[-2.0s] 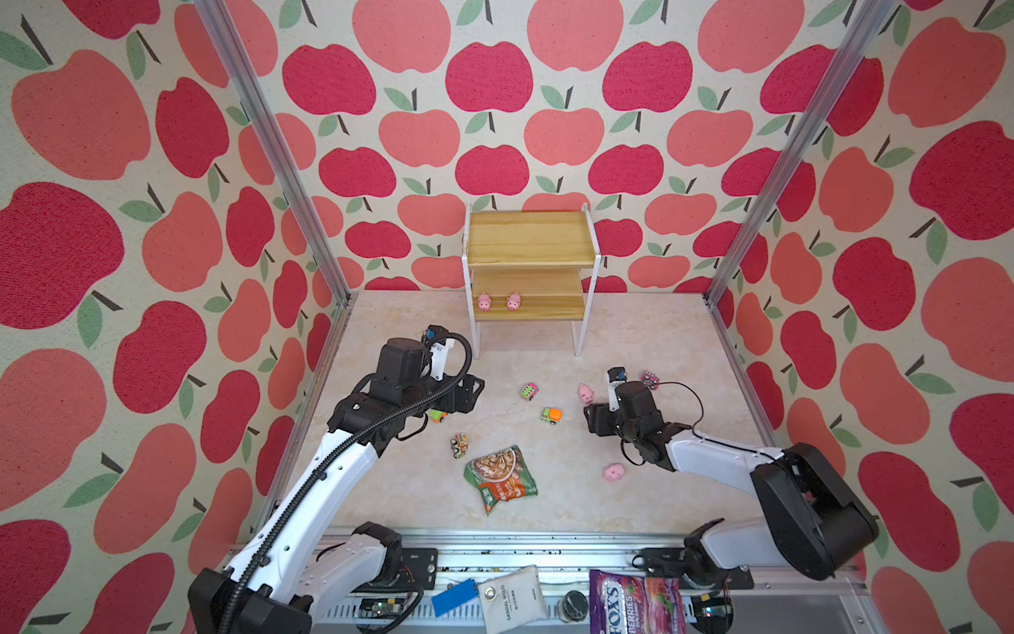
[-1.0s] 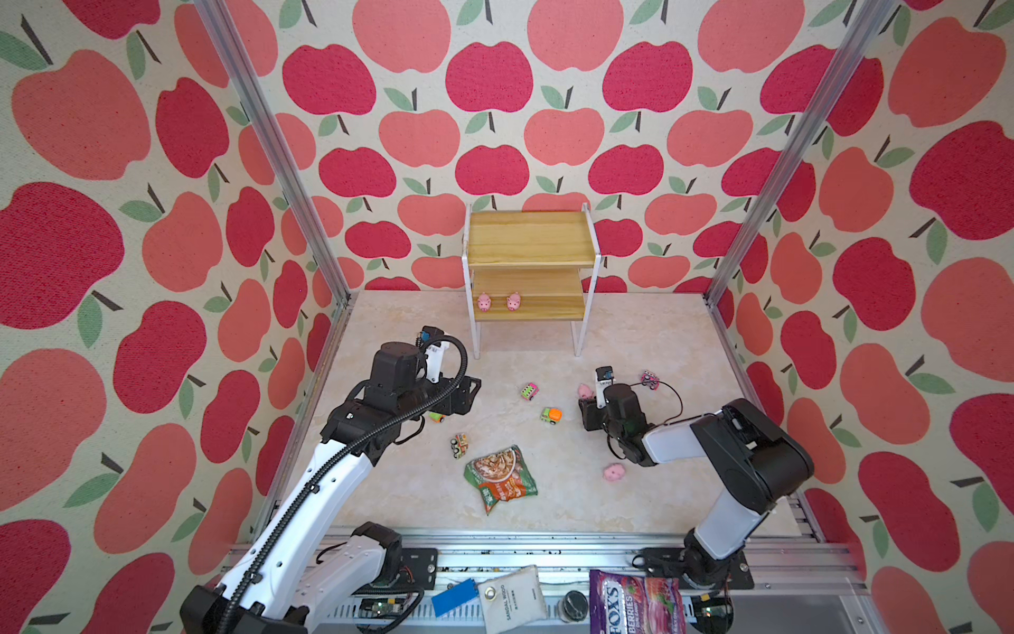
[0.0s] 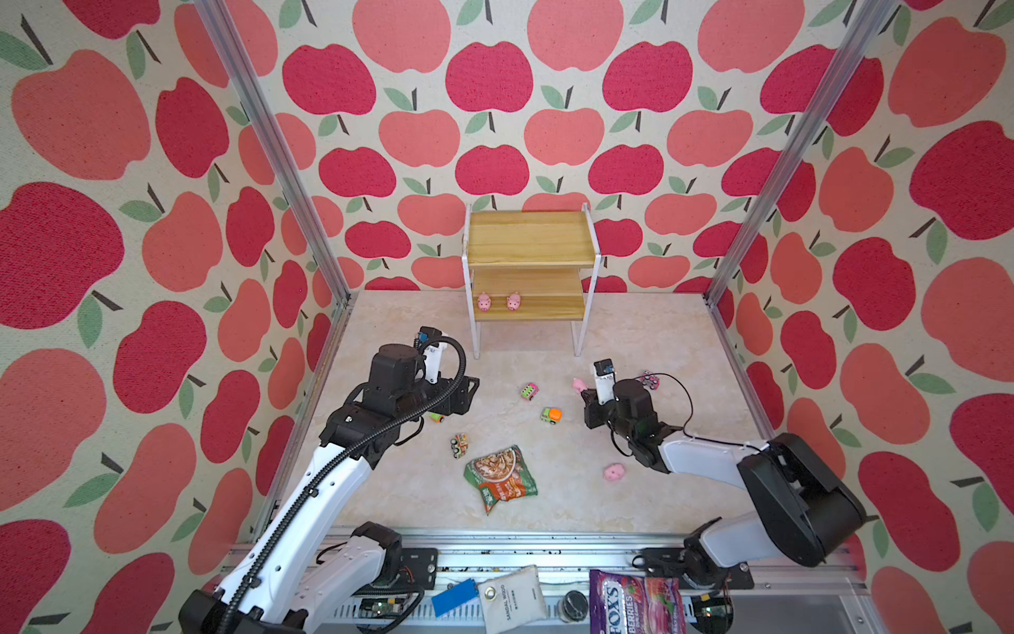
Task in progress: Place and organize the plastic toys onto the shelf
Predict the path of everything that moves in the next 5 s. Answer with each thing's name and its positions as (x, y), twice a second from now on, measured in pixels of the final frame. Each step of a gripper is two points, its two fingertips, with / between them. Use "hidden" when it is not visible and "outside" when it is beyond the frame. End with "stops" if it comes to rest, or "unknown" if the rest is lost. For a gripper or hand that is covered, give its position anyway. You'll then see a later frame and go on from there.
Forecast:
pink pig toy: (580, 385) (553, 343) (539, 312) hidden hidden hidden (540, 296) stops
robot's left gripper: (441, 375)/(478, 382) (440, 374)/(476, 381) (434, 372)/(471, 379) (426, 369)/(464, 375) (425, 369)/(463, 374) (424, 369)/(462, 374) (423, 369)/(461, 373) (449, 378)/(485, 388) (468, 390)/(503, 404) stops
robot's right gripper: (582, 393)/(584, 392) (552, 345)/(554, 345) (541, 318)/(543, 318) (540, 308)/(543, 308) (541, 303)/(545, 303) (533, 303)/(548, 303) (547, 340)/(576, 338) (608, 398)/(640, 403) (613, 444)/(640, 454) (605, 468)/(622, 475) (604, 447)/(611, 449)

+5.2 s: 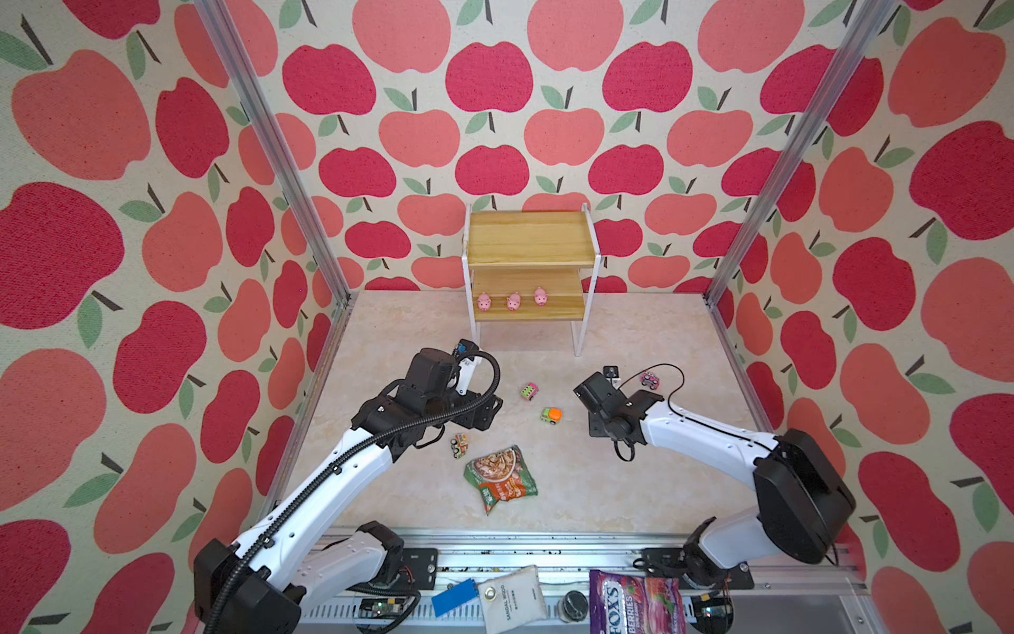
robot's right gripper: (606, 420)/(613, 420) (602, 398)/(610, 396) (588, 413)/(603, 409) (578, 430)/(597, 425) (581, 419)/(602, 422) (584, 420)/(601, 425) (587, 409)/(598, 410) (583, 403)/(608, 399) (588, 418)/(610, 419) (588, 409)/(603, 411) (593, 398)/(595, 398)

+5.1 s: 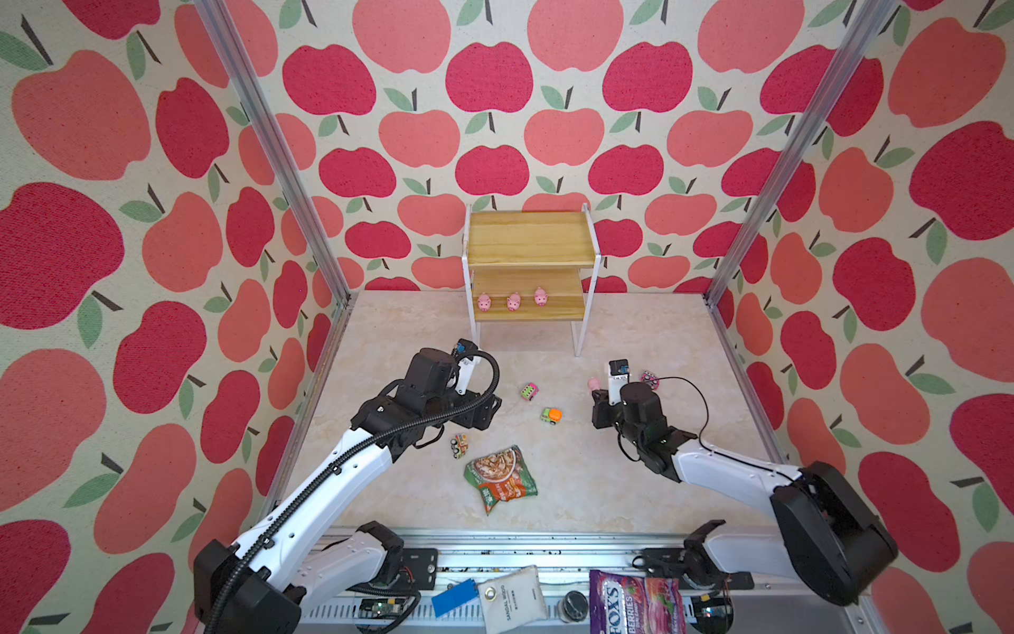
pink pig toy: (596, 387) (586, 377) (570, 353) (562, 328) (563, 308) (566, 305) (567, 303) hidden (572, 300) stops
robot's left gripper: (465, 389)/(500, 402) (463, 387)/(497, 400) (457, 383)/(493, 396) (456, 382)/(492, 395) (454, 381)/(491, 394) (455, 382)/(491, 395) (455, 382)/(491, 395) (455, 382)/(491, 395) (451, 381)/(488, 393) (445, 386)/(483, 390) (439, 386)/(472, 384)
robot's right gripper: (593, 393)/(595, 393) (587, 396)/(589, 396) (561, 368)/(563, 367) (555, 330)/(557, 329) (561, 315)/(562, 315) (563, 309)/(566, 309) (561, 304)/(564, 304) (554, 308)/(571, 307) (565, 367)/(596, 361) (600, 385)/(632, 383) (626, 323)/(632, 326)

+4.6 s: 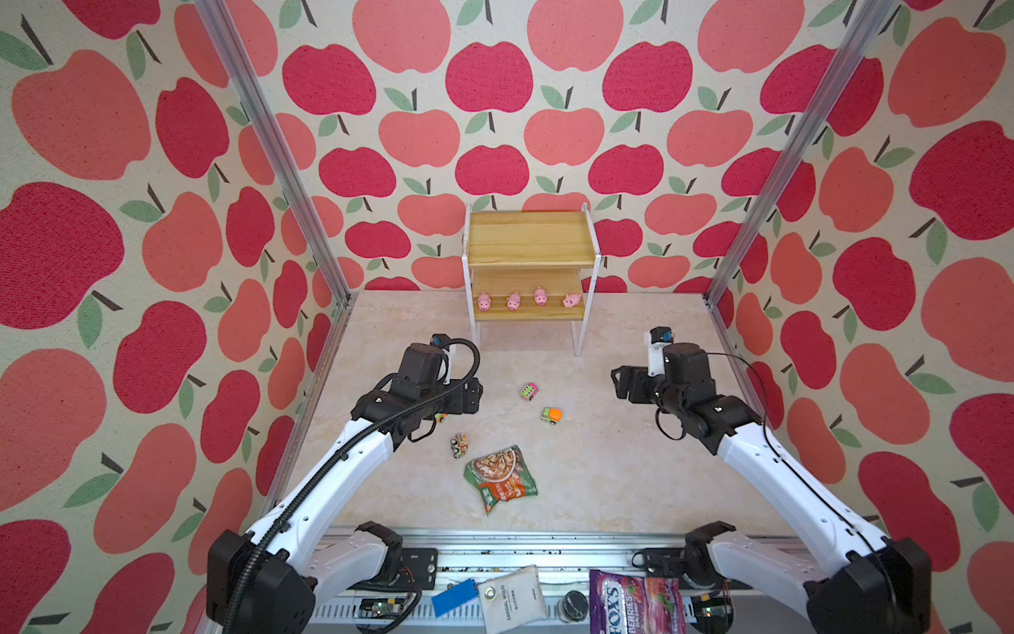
robot's left gripper: (443, 388)/(482, 389) (440, 385)/(468, 384) (465, 383)/(466, 383) (475, 376)/(476, 377) (474, 375)/(475, 376) (471, 370)/(472, 371) (469, 369)/(470, 370) (468, 370)/(469, 370) (467, 369)/(468, 369) (455, 366)/(476, 371) (425, 385)/(465, 384)
robot's right gripper: (612, 374)/(644, 375) (625, 318)/(628, 320) (612, 284)/(612, 284) (598, 294)/(598, 294) (587, 300)/(588, 301) (580, 298)/(580, 299) (577, 295)/(577, 295) (573, 295)/(573, 296) (568, 288)/(569, 289) (592, 278)/(598, 282) (611, 335)/(636, 340)

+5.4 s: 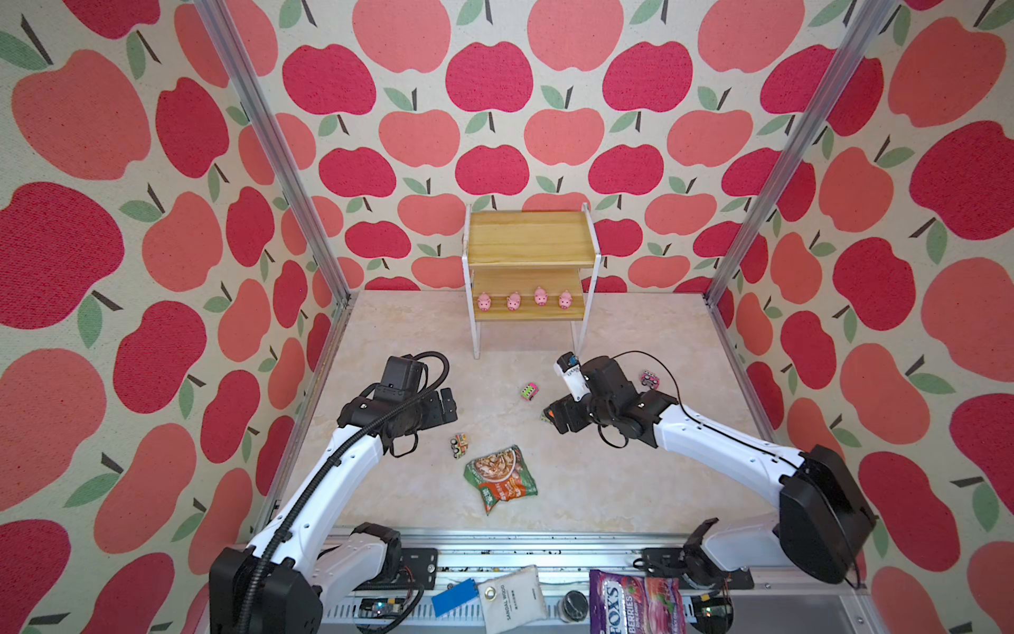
orange and green toy truck: (551, 415) (551, 415) (551, 415) (552, 412) (553, 404) (548, 398) (547, 396) (547, 396) (547, 395) (547, 395) (549, 384)
robot's left gripper: (415, 417)/(454, 406) (416, 424)/(455, 410) (423, 415)/(463, 406) (430, 400)/(470, 396) (430, 398)/(471, 394) (432, 393)/(473, 390) (435, 391)/(476, 391) (442, 374)/(482, 382) stops
robot's right gripper: (546, 411)/(573, 397) (546, 420)/(570, 404) (552, 429)/(578, 418) (556, 423)/(582, 414) (562, 411)/(588, 404) (553, 395)/(579, 388) (557, 386)/(583, 380) (546, 402)/(566, 398) (544, 407)/(561, 403) (541, 403)/(554, 400) (543, 396)/(553, 394)

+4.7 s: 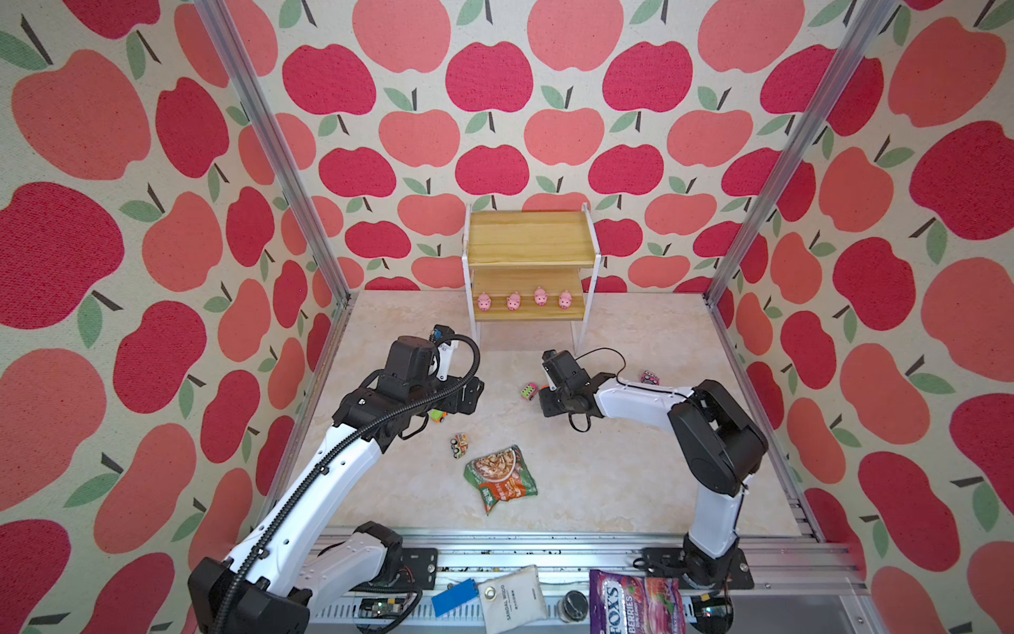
orange and green toy truck: (547, 395) (551, 377) (578, 300) (575, 254) (577, 236) (581, 234) (574, 241) hidden (574, 241) stops
robot's left gripper: (443, 377)/(483, 386) (444, 375)/(484, 384) (456, 363)/(495, 375) (479, 358)/(514, 378) (481, 366)/(516, 387) (482, 370)/(516, 390) stops
robot's right gripper: (543, 402)/(552, 400) (548, 385)/(558, 383) (571, 310)/(583, 307) (569, 261)/(581, 260) (570, 243)/(582, 242) (574, 243)/(586, 243) (568, 247)/(579, 246) (564, 241)/(583, 240) (566, 221)/(593, 221) (654, 276)/(692, 282) (658, 365)/(687, 379)

